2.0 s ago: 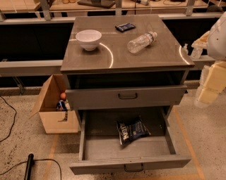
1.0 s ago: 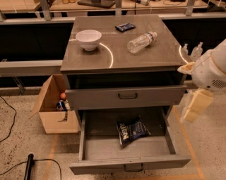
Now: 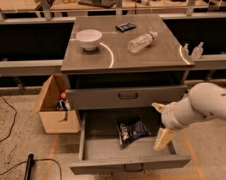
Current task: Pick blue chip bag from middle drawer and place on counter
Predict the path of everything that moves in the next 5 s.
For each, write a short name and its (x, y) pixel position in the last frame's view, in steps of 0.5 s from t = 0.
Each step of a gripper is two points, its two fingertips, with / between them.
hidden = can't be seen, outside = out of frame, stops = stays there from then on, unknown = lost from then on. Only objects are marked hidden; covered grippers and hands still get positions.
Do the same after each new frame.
robot gripper: (152, 104)/(156, 149) (152, 104)/(155, 148) (151, 107)/(152, 148) (151, 112)/(148, 149) (149, 114)/(143, 147) (144, 112)/(139, 143) (142, 112)/(136, 141) (140, 113)/(135, 140) (138, 114)/(133, 140) (134, 119)/(132, 135) (131, 124)/(130, 130)

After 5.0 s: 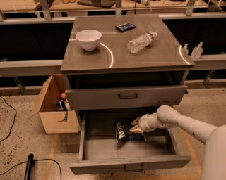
blue chip bag: (129, 130) (133, 132) (140, 135) (149, 137) (159, 128) (167, 114) (172, 94) (171, 76) (171, 60) (172, 47) (172, 33)
robot gripper: (131, 124)/(130, 130) (135, 126)/(134, 130) (143, 129)/(141, 133) (151, 131)/(150, 135) (162, 123)/(161, 127) (173, 108)/(171, 113) (179, 89)/(177, 94) (179, 69)/(176, 74) (179, 53)/(177, 59) (180, 39)/(178, 45) (180, 25)/(178, 31)

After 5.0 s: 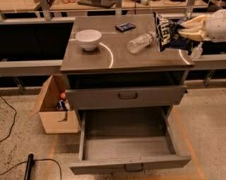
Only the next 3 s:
blue chip bag: (172, 33) (172, 33) (170, 36) (167, 44) (164, 51) stops
robot gripper: (180, 25)/(178, 31) (180, 25)/(177, 31) (178, 28)/(175, 34) (172, 32)/(170, 37) (166, 36)/(166, 39) (181, 26)/(172, 46) (196, 15)/(179, 52)

